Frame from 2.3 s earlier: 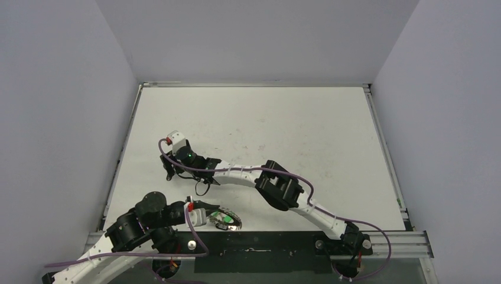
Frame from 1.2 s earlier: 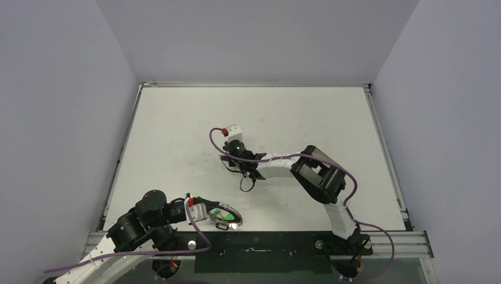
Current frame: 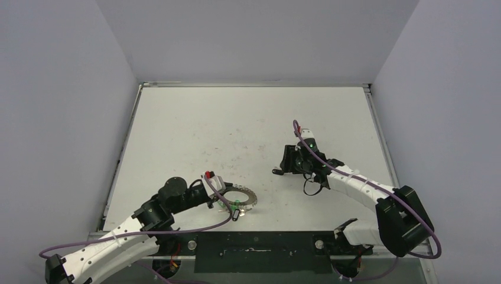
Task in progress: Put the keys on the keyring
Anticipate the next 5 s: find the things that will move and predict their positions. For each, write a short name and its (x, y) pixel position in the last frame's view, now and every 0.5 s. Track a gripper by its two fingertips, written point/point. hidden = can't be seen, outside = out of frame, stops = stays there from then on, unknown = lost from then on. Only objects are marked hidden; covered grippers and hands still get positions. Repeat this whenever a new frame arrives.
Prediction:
robot's right gripper: (281, 165)/(290, 165) (284, 178)/(291, 177) (285, 177)/(290, 177) (284, 176)/(286, 175) (284, 172)/(285, 172) (285, 168)/(285, 168) (281, 171)/(287, 169) (280, 170)/(284, 169) (282, 169)/(282, 169) (284, 165)/(284, 165) (277, 162)/(277, 162)

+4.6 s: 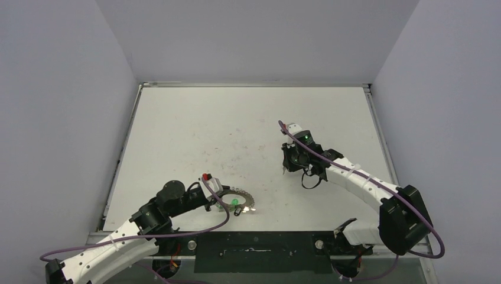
large metal keyring with tagged keys: (236, 200) (238, 200) (240, 200) (245, 200) stops
key with black tag: (284, 166) (273, 172) (262, 177) (252, 183) (249, 185) stops
robot's left gripper: (231, 189)/(231, 189) (232, 190)/(232, 190) (236, 189)/(236, 189) (241, 189)/(241, 189) stops
robot's right gripper: (284, 164)/(284, 164) (274, 162)/(274, 162) (261, 174)/(261, 174) (249, 181)/(249, 181) (246, 189)/(246, 189) (243, 190)/(243, 190) (242, 187)/(242, 187) (243, 186)/(243, 186) (245, 185)/(245, 185) (246, 184)/(246, 184) (245, 188)/(245, 188)

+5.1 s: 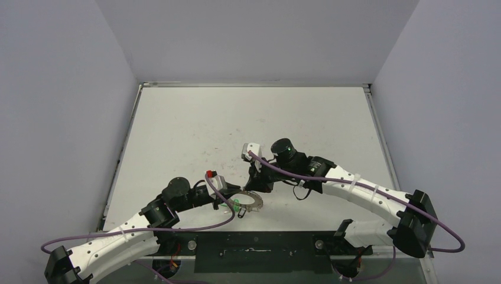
key with black tag: (246, 187) (245, 187) (246, 187) (249, 185) (261, 179) (275, 176) (277, 175) (277, 175) hidden hidden hidden
robot's right gripper: (245, 188)/(245, 188) (243, 188)/(243, 188) (244, 186)/(244, 186) (247, 185)/(247, 185) (256, 178)/(256, 178) (278, 177)/(281, 176) (273, 168)/(286, 161) (259, 186)/(262, 168) (256, 191)/(256, 181) (249, 191)/(248, 182) (247, 188)/(246, 182)

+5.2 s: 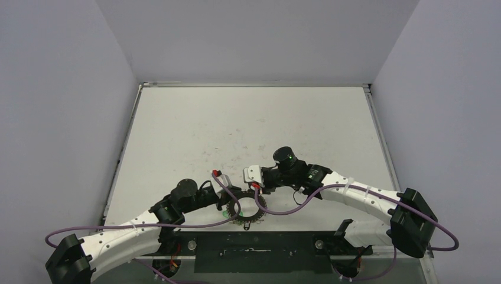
robot's right gripper: (247, 189)/(247, 183) (248, 192)/(247, 186) (248, 194)/(247, 191) (247, 194)/(247, 194) (245, 187)/(245, 186) (246, 191)/(245, 187) (245, 194)/(245, 192) (245, 199)/(244, 195) (243, 195)/(242, 190) (241, 193)/(241, 190) (247, 189)/(247, 189)

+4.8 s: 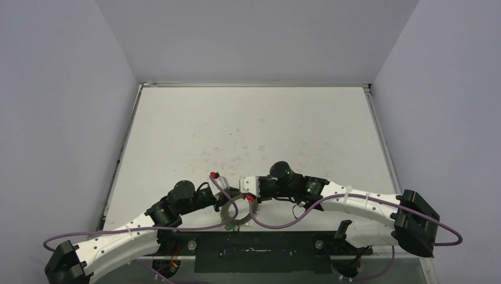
robot's left gripper: (240, 191)/(240, 191) (239, 191)/(239, 191) (239, 192)/(239, 192) (240, 193)/(240, 193) (241, 199)/(241, 199) (243, 202)/(243, 202) stops
robot's right gripper: (246, 190)/(246, 189) (248, 186)/(248, 186) (249, 187)/(249, 182) (252, 188)/(253, 179) (257, 191)/(258, 179) (254, 199)/(253, 191) (250, 205)/(249, 200) (247, 206)/(247, 201) (249, 198)/(249, 197) (251, 204)/(250, 197) (249, 206)/(248, 199)

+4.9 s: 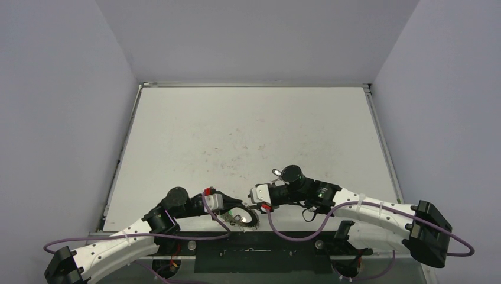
large metal keyring with tagged keys: (240, 216) (240, 216) (239, 216) (239, 216) (245, 213) (247, 210) (254, 193) (264, 179) (260, 181) (247, 186) (240, 193)
robot's left gripper: (243, 203)/(243, 203) (243, 203)/(243, 203) (243, 203)/(243, 203) (243, 204)/(243, 204) (239, 196)/(241, 202) (236, 184)/(243, 210) (234, 178)/(244, 200) (238, 180)/(250, 197) (239, 181)/(250, 195) (243, 185)/(249, 195) (242, 194)/(244, 202)
robot's right gripper: (249, 206)/(248, 199) (249, 205)/(248, 204) (246, 205)/(246, 201) (247, 205)/(247, 203) (250, 204)/(250, 204) (250, 203)/(250, 203) (255, 177)/(255, 177) (279, 169)/(279, 169) (281, 179)/(281, 179) (260, 193)/(260, 193) (254, 194)/(254, 194)

